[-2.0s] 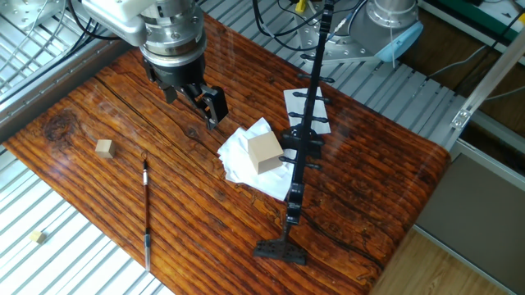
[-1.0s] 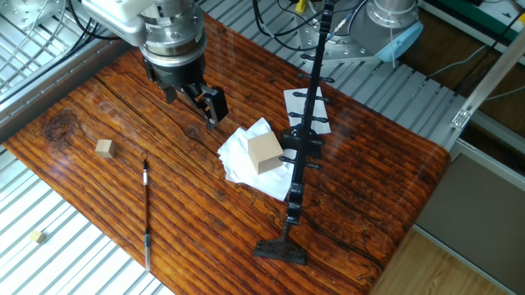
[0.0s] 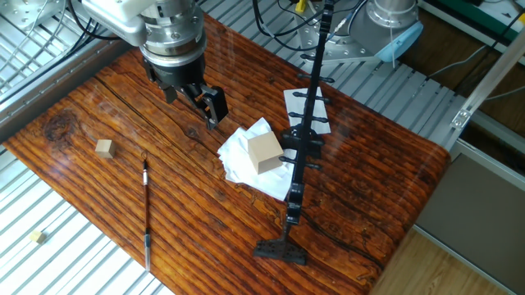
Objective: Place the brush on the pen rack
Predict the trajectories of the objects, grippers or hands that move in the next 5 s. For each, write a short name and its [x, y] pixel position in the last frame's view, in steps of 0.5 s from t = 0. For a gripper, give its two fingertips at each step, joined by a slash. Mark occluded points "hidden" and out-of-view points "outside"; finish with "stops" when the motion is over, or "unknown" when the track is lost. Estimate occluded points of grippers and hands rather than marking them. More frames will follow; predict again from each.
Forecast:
gripper: [210, 121]/[174, 98] [201, 116]/[200, 116] [206, 117]/[205, 117] [205, 117]/[204, 117] [198, 116]/[198, 116] [198, 120]/[197, 120] [197, 122]/[197, 122] [201, 122]/[200, 122] [191, 123]/[190, 123] [174, 125]/[174, 125] [176, 130]/[175, 130]

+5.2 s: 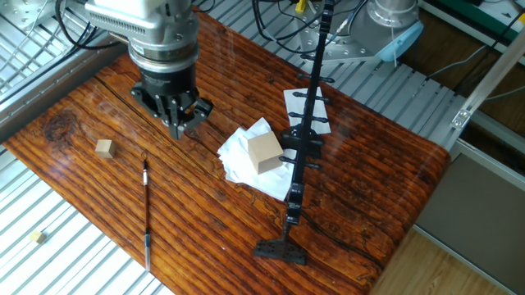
gripper: [178, 132]/[177, 132] [178, 150]/[177, 150] [162, 165]/[162, 165] [160, 159]/[160, 159] [165, 154]/[165, 154] [160, 151]/[159, 151] [152, 147]/[151, 147] [147, 147]/[146, 146] [147, 148]/[146, 148] [156, 159]/[138, 158] [156, 172]/[137, 171]

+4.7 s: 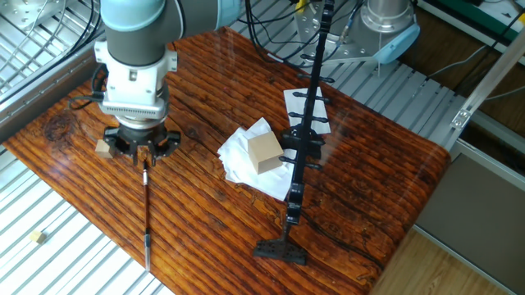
brown calligraphy brush: [147, 215] [147, 215] [147, 215] [147, 215] [147, 215] [150, 215] [152, 213] [155, 208] [160, 193] [164, 175] [164, 163]
gripper: [155, 162]/[137, 161] [157, 177]/[139, 176] [160, 188]/[141, 188] [160, 196]/[141, 196] [158, 202]/[139, 203] [154, 204]/[141, 204] [154, 201]/[153, 201] [157, 201]/[157, 201] [161, 188]/[160, 188] [164, 168]/[163, 168] [173, 156]/[172, 156]

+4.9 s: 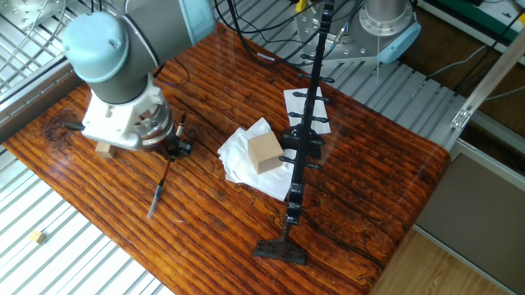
brown calligraphy brush: [167, 165] [150, 158] [141, 155] [162, 167] [182, 178] [194, 184] [207, 191] [211, 188] [216, 186] [213, 176] [221, 174]
gripper: [172, 157]/[171, 157] [168, 153]/[168, 153] [144, 145]/[144, 145] [162, 154]/[162, 154] [187, 168]/[186, 168] [202, 176]/[202, 176] [213, 182]/[212, 182] [219, 182]/[219, 182] [222, 177]/[221, 177] [219, 168]/[218, 168] [228, 162]/[228, 162]

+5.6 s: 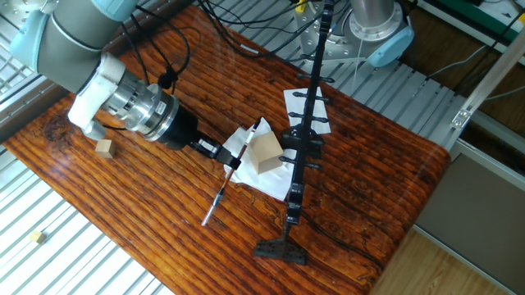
brown calligraphy brush: [231, 172] [236, 170] [241, 167] [244, 165] [243, 166] [240, 170] [237, 173] [235, 176] [231, 181] [228, 188] [226, 191]
gripper: [237, 163]/[236, 163] [242, 161]/[242, 161] [247, 158]/[246, 158] [249, 156]/[249, 156] [248, 157]/[247, 157] [245, 161]/[245, 160] [240, 165]/[240, 165] [240, 168]/[239, 168] [237, 172]/[236, 172] [233, 180]/[233, 180] [232, 183]/[231, 183]

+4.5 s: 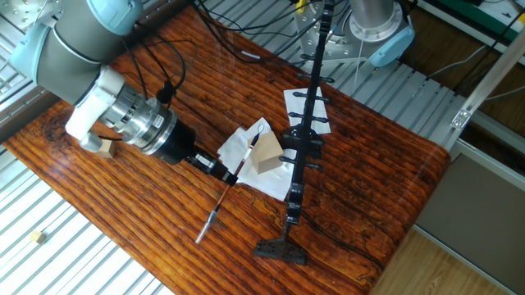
brown calligraphy brush: [228, 188] [226, 191] [224, 193] [221, 192] [219, 186] [217, 185] [220, 181] [230, 170] [232, 172] [238, 168] [243, 165]
gripper: [233, 180]/[233, 180] [232, 183]/[231, 183] [230, 185]/[229, 185] [227, 183]/[227, 183] [226, 177]/[225, 176] [224, 173]/[223, 172] [225, 170]/[225, 170] [233, 160]/[233, 159] [236, 164]/[235, 163] [240, 163]/[240, 162] [246, 158]/[245, 157]

